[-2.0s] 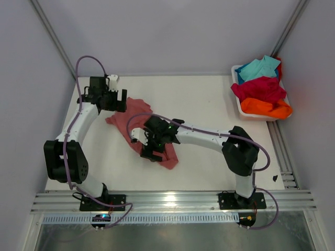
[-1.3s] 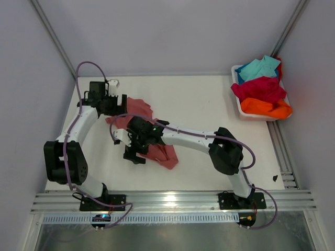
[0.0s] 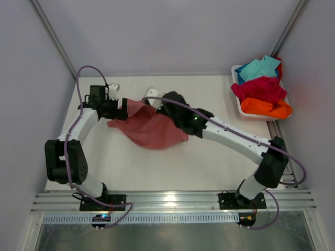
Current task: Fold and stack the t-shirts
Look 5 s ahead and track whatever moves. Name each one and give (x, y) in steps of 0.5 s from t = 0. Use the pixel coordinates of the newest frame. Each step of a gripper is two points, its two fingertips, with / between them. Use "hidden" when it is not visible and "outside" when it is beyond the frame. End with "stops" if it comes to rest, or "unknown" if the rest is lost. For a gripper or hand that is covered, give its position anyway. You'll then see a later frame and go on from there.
salmon pink t-shirt: (150, 124) (156, 124) (165, 124) (184, 128) (185, 126) (209, 113) (215, 108) (179, 107) (175, 106) (187, 111) (183, 111)
robot's left gripper: (112, 115)/(128, 117) (113, 116)/(128, 118) (111, 112)/(127, 115) (130, 105)/(141, 106) (134, 118)/(145, 119) (131, 117)/(142, 119) (136, 117)/(146, 120) (146, 124)/(156, 127) (149, 121)/(158, 123) (150, 121)/(158, 124) (159, 121)/(168, 129)
robot's right gripper: (170, 101)/(170, 101) (191, 94)/(191, 94) (207, 99)/(207, 99) (216, 102)/(216, 102) (198, 76)/(198, 76) (237, 16)/(237, 16) (210, 35)/(210, 35) (169, 39)/(170, 39) (196, 35)/(196, 35) (193, 37)/(193, 37) (188, 37)/(188, 37)

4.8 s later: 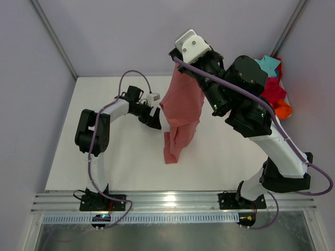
salmon pink t-shirt: (183, 111) (185, 113) (184, 112) (185, 112) (181, 102) (174, 106) (166, 116) (162, 122) (171, 100) (169, 85) (164, 99)
robot's left gripper: (153, 123)/(161, 128) (169, 120)/(177, 132) (164, 117)/(170, 132) (174, 115)/(180, 128) (174, 100)/(174, 100) (114, 64)/(114, 64) (113, 101)/(113, 101) (126, 124)/(126, 124) (130, 91)/(130, 91) (124, 73)/(124, 73) (127, 102)/(127, 102)
robot's right gripper: (189, 37)/(189, 37) (187, 39)/(187, 39) (190, 39)/(190, 39) (191, 39)/(191, 39) (193, 39)/(193, 39) (201, 40)/(201, 40) (220, 89)/(220, 89) (217, 108)/(217, 108) (218, 77)/(218, 77) (221, 50)/(222, 50) (227, 94)/(227, 94)

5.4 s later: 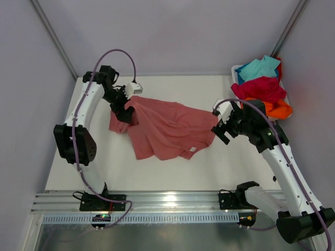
salmon pink t-shirt: (162, 127) (160, 127) (162, 128) (162, 128) (162, 128) (161, 128) (161, 129) (161, 128) (165, 127) (175, 122) (174, 122)
robot's left gripper: (125, 110)/(131, 123) (131, 107)/(136, 120) (126, 107)/(131, 122) (117, 106)/(121, 123) (108, 94)/(114, 113) (115, 98)/(129, 112) (125, 99)/(140, 107) (137, 100)/(151, 107) (139, 101)/(152, 107) (134, 103)/(149, 108) (118, 102)/(135, 103)
robot's right gripper: (216, 133)/(227, 117) (207, 121)/(220, 110) (199, 121)/(211, 110) (205, 123)/(217, 111) (206, 125)/(218, 113) (204, 126)/(216, 114) (205, 127)/(217, 115) (208, 128)/(219, 115) (213, 119)/(224, 107) (226, 110)/(236, 98) (223, 108)/(236, 99)

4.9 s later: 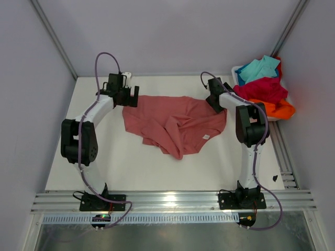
robot's left gripper: (120, 101)/(137, 103) (114, 101)/(130, 101) (110, 101)/(126, 103) (106, 98)/(121, 102) (117, 97)/(132, 99) (124, 93)/(138, 96) (120, 97)/(135, 98) (124, 101)/(137, 100) (124, 101)/(136, 100) (131, 101)/(131, 101) (129, 100)/(129, 100)
robot's right gripper: (224, 109)/(236, 98) (222, 107)/(236, 99) (224, 93)/(240, 86) (225, 85)/(243, 77) (212, 99)/(226, 90) (210, 112)/(224, 104) (211, 108)/(225, 101) (210, 110)/(223, 103) (210, 109)/(223, 101) (210, 108)/(223, 101) (215, 105)/(215, 105)

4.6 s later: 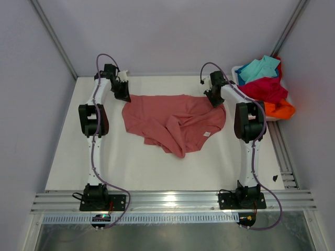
salmon pink t-shirt: (174, 121) (173, 117) (171, 93) (168, 67) (173, 78) (180, 100) (182, 134) (172, 147) (168, 133) (169, 125) (172, 120)
robot's left gripper: (131, 101)/(131, 101) (126, 96)/(126, 96) (119, 72)/(119, 72) (107, 45)/(107, 45) (94, 41)/(94, 41) (82, 74)/(82, 74) (75, 105)/(75, 105) (95, 110)/(95, 110) (109, 95)/(109, 95) (120, 89)/(120, 89) (123, 85)/(124, 86)
robot's right gripper: (214, 107)/(216, 106) (215, 99)/(215, 99) (218, 76)/(218, 76) (230, 43)/(230, 43) (259, 24)/(259, 24) (277, 71)/(277, 71) (291, 107)/(291, 106) (242, 109)/(242, 109) (221, 90)/(221, 90) (214, 80)/(214, 80) (216, 80)/(216, 80)

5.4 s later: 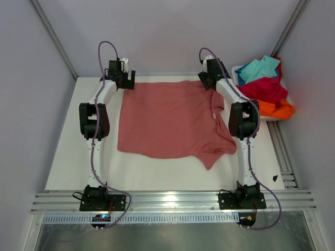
salmon pink t-shirt: (172, 120) (172, 120) (172, 120) (172, 120) (172, 120) (172, 120) (177, 119) stops
robot's left gripper: (118, 84)/(133, 86) (118, 81)/(133, 84) (127, 91)/(141, 94) (134, 106)/(146, 110) (135, 110)/(147, 113) (134, 110)/(146, 114) (134, 111)/(146, 115) (133, 116)/(145, 120) (132, 114)/(145, 118) (131, 115)/(143, 119) (123, 114)/(137, 119)
robot's right gripper: (210, 85)/(224, 77) (212, 72)/(226, 63) (200, 109)/(211, 99) (196, 120)/(205, 112) (195, 123)/(205, 116) (202, 121)/(214, 114) (218, 120)/(232, 113) (225, 110)/(240, 102) (221, 104)/(236, 96) (211, 108)/(224, 100) (210, 109)/(223, 99)

